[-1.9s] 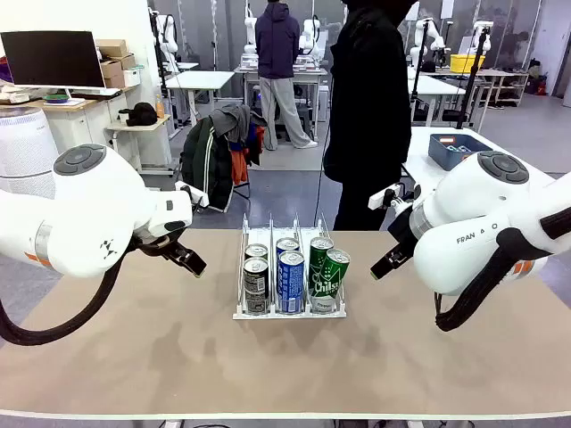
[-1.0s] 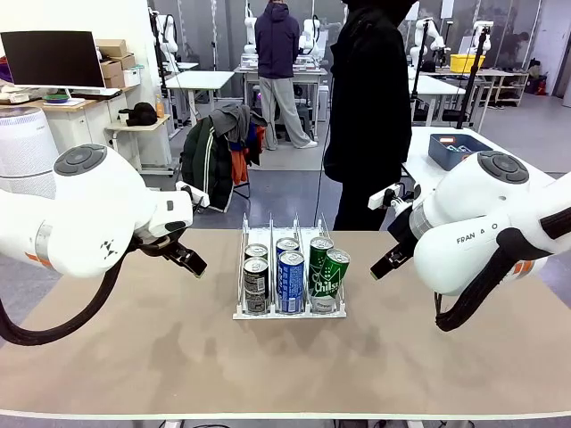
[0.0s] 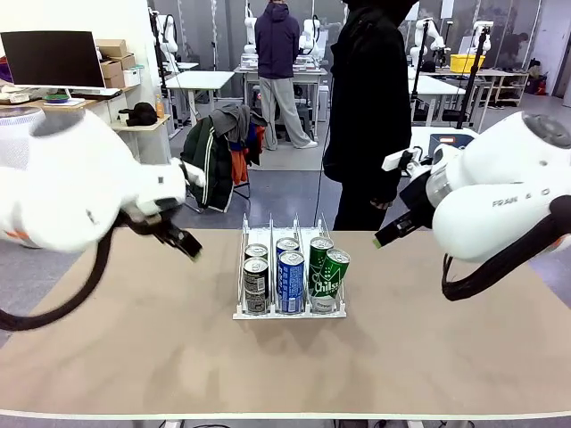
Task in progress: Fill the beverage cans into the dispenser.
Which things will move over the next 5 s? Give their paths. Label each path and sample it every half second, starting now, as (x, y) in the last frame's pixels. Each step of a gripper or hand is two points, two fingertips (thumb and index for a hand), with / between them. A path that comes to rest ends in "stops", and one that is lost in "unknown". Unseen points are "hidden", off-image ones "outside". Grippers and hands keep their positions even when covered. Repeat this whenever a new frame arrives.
robot's left gripper: (197, 259)/(168, 241) (117, 184)/(84, 168) (80, 154)/(49, 139) (76, 147)/(45, 132) (80, 143)/(51, 130) (73, 80)/(48, 69) (71, 63)/(52, 56) stops
robot's right gripper: (404, 233)/(374, 247) (444, 208)/(414, 221) (504, 138)/(481, 146) (513, 124)/(489, 131) (515, 115)/(493, 119) (499, 60)/(483, 57) (505, 36)/(487, 34) (508, 36)/(490, 35) (507, 37)/(489, 35) (517, 26)/(507, 17) (525, 19)/(518, 11)

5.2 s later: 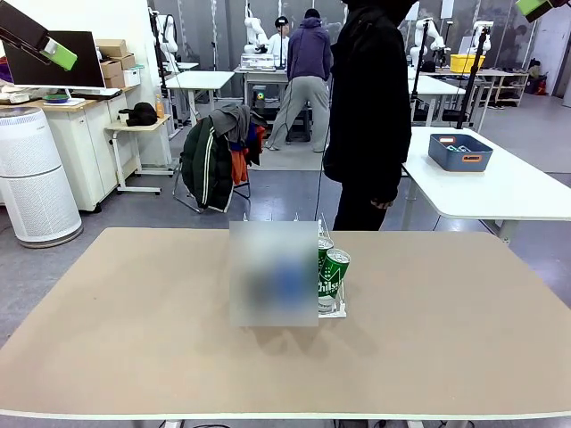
hand on the left: (389, 204)/(380, 208) (389, 204)/(380, 208) (389, 204)/(380, 208) (389, 204)/(380, 208) (389, 204)/(380, 208) (389, 204)/(380, 208) (389, 204)/(380, 208) (389, 204)/(380, 208) (389, 204)/(380, 208) (389, 204)/(380, 208) (438, 141)/(436, 150)
robot's left gripper: (73, 66)/(54, 59) (73, 66)/(55, 60) (65, 59)/(49, 57) (56, 39)/(41, 36) (42, 3)/(28, 2) outside stops
robot's right gripper: (525, 19)/(518, 11) (524, 19)/(517, 11) (524, 19)/(517, 11) (525, 19)/(518, 11) (535, 16)/(527, 12) (544, 12)/(534, 10) stops

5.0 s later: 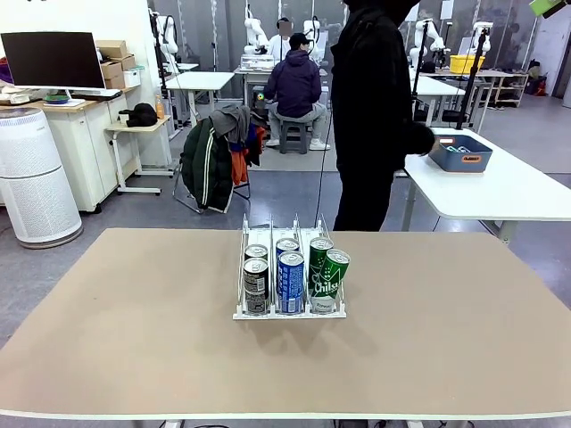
blue-gray plastic basket: (460, 152) (460, 152) (453, 121) (440, 105) (397, 112) (335, 123) (286, 133) (265, 139) (268, 144) (270, 151) (268, 155)
blue Pocari Sweat can: (452, 152) hidden hidden hidden hidden hidden hidden hidden (263, 140) (266, 144) hidden
hand on the left: (438, 141)/(436, 150) (469, 148)/(474, 160) (459, 113)/(463, 127) (432, 95)/(438, 108) (371, 99)/(375, 114) (291, 105)/(292, 121) (239, 114)/(232, 126) (220, 122)/(211, 130) (223, 127)/(214, 136) (241, 135)/(233, 143) (265, 139)/(256, 145)
hand on the right: outside outside (423, 83)/(429, 87) (425, 87)/(433, 87) (403, 96)/(412, 94) (364, 107)/(374, 105) (329, 117)/(337, 120) (314, 124)/(321, 131) (316, 127)/(323, 134) (317, 130)/(323, 139) (316, 133)/(321, 143)

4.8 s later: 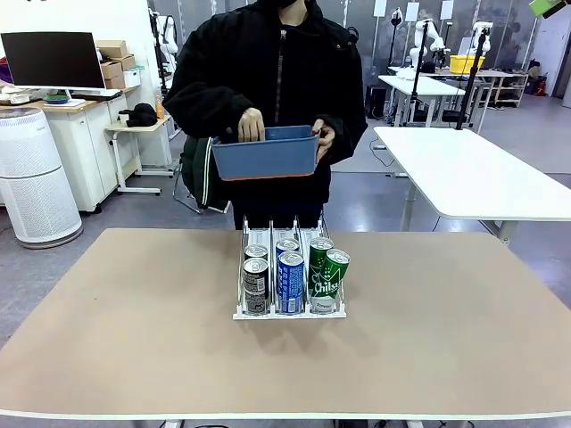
blue-gray plastic basket: (266, 153) (272, 157) (276, 156) (281, 153) (285, 149) (281, 147) (278, 149) (279, 151) stops
blue Pocari Sweat can: hidden (269, 133) (244, 124) (202, 110) (161, 96) (148, 104) (149, 114) (150, 119) (149, 120) (145, 120) (142, 120)
hand on the left: (262, 140)/(254, 145) (268, 137)/(259, 145) (250, 127)/(234, 135) (216, 113)/(190, 119) (183, 99)/(145, 102) (172, 107)/(131, 110) (173, 117)/(131, 119) (174, 122)/(132, 123) (173, 123)/(131, 124) (170, 123)/(129, 124) (168, 123)/(126, 125)
hand on the right: (314, 131)/(319, 141) (318, 135)/(325, 145) (321, 135)/(329, 145) (323, 132)/(332, 141) (326, 130)/(336, 136) (324, 129)/(332, 136) (323, 132)/(331, 140) (324, 134)/(332, 142) stops
robot's left gripper: outside outside outside outside outside outside (99, 28)/(79, 26) (120, 63)/(102, 57) (133, 86)/(114, 78) (136, 90)/(118, 82) (146, 102)/(128, 93)

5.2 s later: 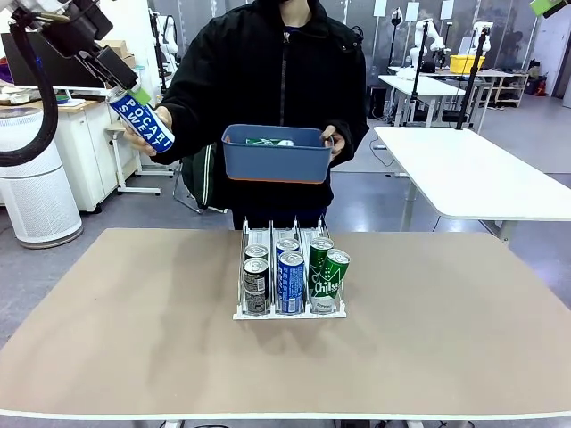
hand on the left: (167, 123)/(125, 125) (166, 122)/(124, 124) (165, 121)/(122, 123) (165, 120)/(122, 123) (164, 120)/(121, 123) (165, 119)/(123, 123) (166, 119)/(125, 123) (166, 119)/(125, 123) (160, 109)/(111, 130) (158, 108)/(109, 134) (157, 105)/(109, 133)
robot's left gripper: (147, 102)/(129, 93) (145, 109)/(127, 100) (142, 111)/(125, 101) (141, 111)/(123, 102) (140, 113)/(131, 108) stops

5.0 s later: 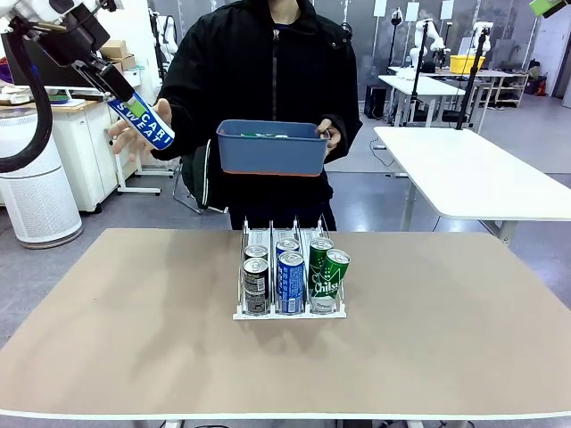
blue Pocari Sweat can: (140, 118) (141, 118) (147, 123) (179, 148) (211, 190) (217, 205) (233, 217) (274, 264) (292, 286) (294, 290) (289, 289)
hand on the left: (157, 105)/(109, 133) (192, 119)/(169, 144) (229, 130)/(224, 152) (229, 127)/(225, 150) (229, 125)/(225, 150) (231, 124)/(227, 148) (233, 125)/(228, 149) outside outside outside outside
robot's left gripper: (141, 114)/(131, 108) (141, 114)/(131, 108) (146, 115)/(135, 109) (180, 147)/(175, 137) (212, 195)/(209, 181) (217, 206)/(214, 193) (221, 210)/(218, 196) (282, 259)/(275, 241) (297, 292)/(292, 269) (301, 298)/(297, 276) (294, 295)/(290, 274)

